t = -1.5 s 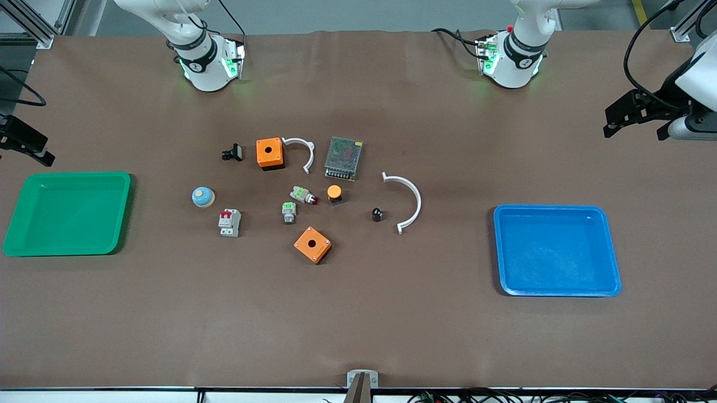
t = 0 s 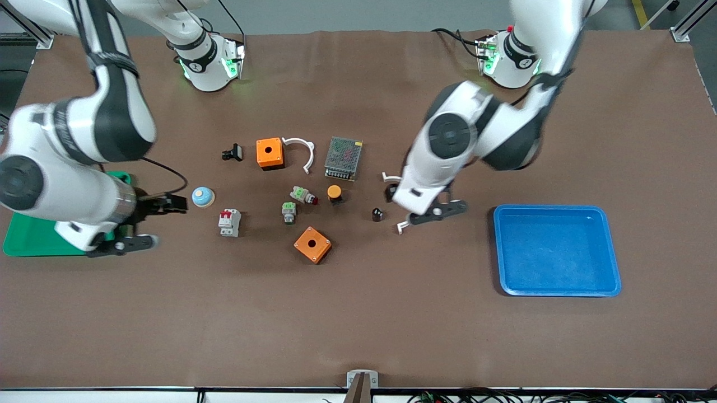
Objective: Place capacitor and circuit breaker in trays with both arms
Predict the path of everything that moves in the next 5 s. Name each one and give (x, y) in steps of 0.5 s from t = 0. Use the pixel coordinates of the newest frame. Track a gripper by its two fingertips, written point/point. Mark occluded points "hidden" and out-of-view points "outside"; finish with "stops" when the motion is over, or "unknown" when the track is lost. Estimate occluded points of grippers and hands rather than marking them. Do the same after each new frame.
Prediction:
white circuit breaker with red switches: (230, 223) (230, 223) (230, 223) (230, 223) (230, 223) (174, 219) (114, 214) (49, 209) (54, 212) (60, 215) (64, 217)
small black capacitor: (378, 214) hidden hidden hidden hidden hidden hidden hidden hidden hidden (576, 254)
robot's left gripper: (398, 199)/(432, 191) (362, 214)/(386, 199) (366, 218)/(383, 206) (370, 218)/(379, 212) (396, 239)/(405, 232) (477, 248)/(489, 243) (538, 252)/(549, 249) (569, 249)/(580, 249) (571, 250)/(584, 251) (582, 260)/(615, 262) (642, 226)/(688, 229)
robot's right gripper: (144, 215)/(182, 209) (187, 226)/(220, 222) (204, 224)/(234, 222) (221, 222)/(244, 221) (222, 223)/(234, 223) (196, 221)/(209, 221) (98, 215)/(112, 214) (31, 209)/(46, 209) (48, 219)/(61, 219) stops

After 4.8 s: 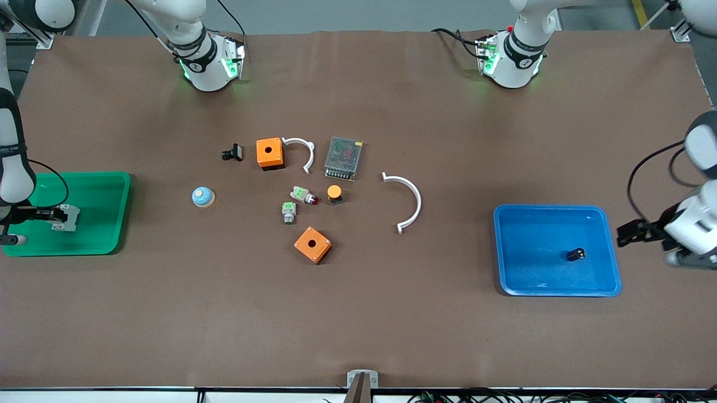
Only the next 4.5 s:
robot's left gripper: (623, 243)/(665, 246) (650, 199)/(701, 201) (656, 166)/(709, 168) (645, 138)/(697, 140) (634, 124)/(683, 126) (636, 123)/(684, 125) (616, 128)/(664, 126) (610, 130)/(658, 126) (606, 137)/(655, 137) (607, 138)/(656, 138)
robot's right gripper: (53, 218)/(65, 218) (39, 215)/(64, 215) outside/(28, 177) (43, 150)/(81, 155) (65, 161)/(105, 165) (35, 161)/(78, 166) (17, 159)/(62, 165) stops

